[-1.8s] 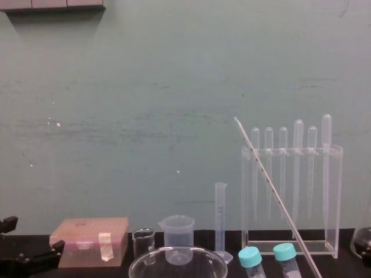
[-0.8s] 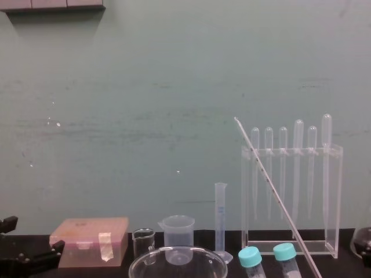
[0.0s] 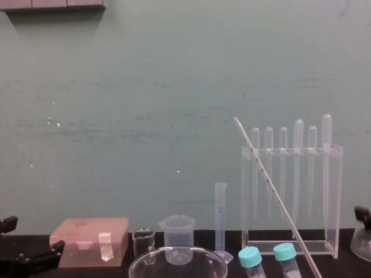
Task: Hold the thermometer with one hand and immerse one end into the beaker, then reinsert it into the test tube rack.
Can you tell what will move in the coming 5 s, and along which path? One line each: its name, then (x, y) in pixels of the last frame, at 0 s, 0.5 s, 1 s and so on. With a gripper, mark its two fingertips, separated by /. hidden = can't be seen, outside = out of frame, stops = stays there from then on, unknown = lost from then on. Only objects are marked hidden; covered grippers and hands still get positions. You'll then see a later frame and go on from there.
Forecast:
glass thermometer: (285, 210) (285, 210) (285, 210) (285, 210) (285, 210) (287, 207) (297, 189) (306, 172) (284, 100) (235, 38) (171, 117)
right gripper: (366, 223)/(356, 213) (315, 159)/(346, 152) (266, 167)/(298, 157) (227, 174)/(259, 161) (229, 174)/(255, 163) (238, 165)/(243, 163) (255, 134)/(260, 132) (273, 102)/(278, 101) outside outside (129, 47)/(133, 49)

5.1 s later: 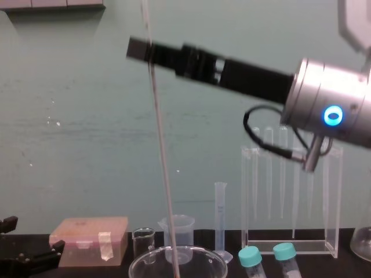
glass thermometer: (161, 135) (166, 182) (169, 187) (172, 189) (172, 189) (171, 189) (169, 189) (168, 190) (167, 192) stops
right gripper: (129, 47)/(133, 49) (134, 123)/(139, 121) (138, 127)/(142, 125) (141, 129)/(146, 127) (142, 129)/(146, 127) (140, 128)/(145, 127) (139, 129)/(144, 127) (137, 131)/(142, 129) (137, 133)/(141, 131) stops

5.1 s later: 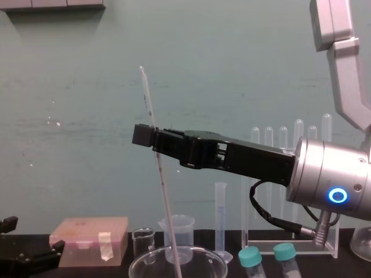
glass thermometer: (165, 193) (165, 194) (165, 194) (165, 194) (179, 135) (193, 76) (221, 58) (270, 100) (318, 143) (320, 171) (315, 189)
right gripper: (134, 134)/(139, 133) (134, 136)/(139, 134) (134, 136)/(139, 134) (134, 136)/(139, 134) outside outside outside outside (305, 76)/(310, 76) (294, 103)/(298, 102) (286, 130)/(291, 129)

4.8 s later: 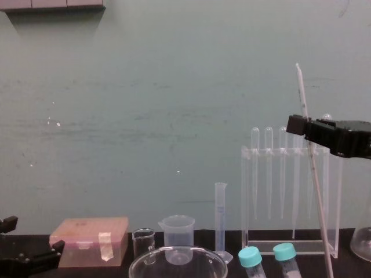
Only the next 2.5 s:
glass thermometer: (317, 186) (312, 195) (304, 201) (299, 204) (295, 207) (292, 209)
right gripper: (288, 124)/(293, 123) (283, 138)/(288, 137) (279, 138)/(289, 135) (301, 158)/(309, 154) (331, 183)/(333, 178) (360, 208)/(357, 202)

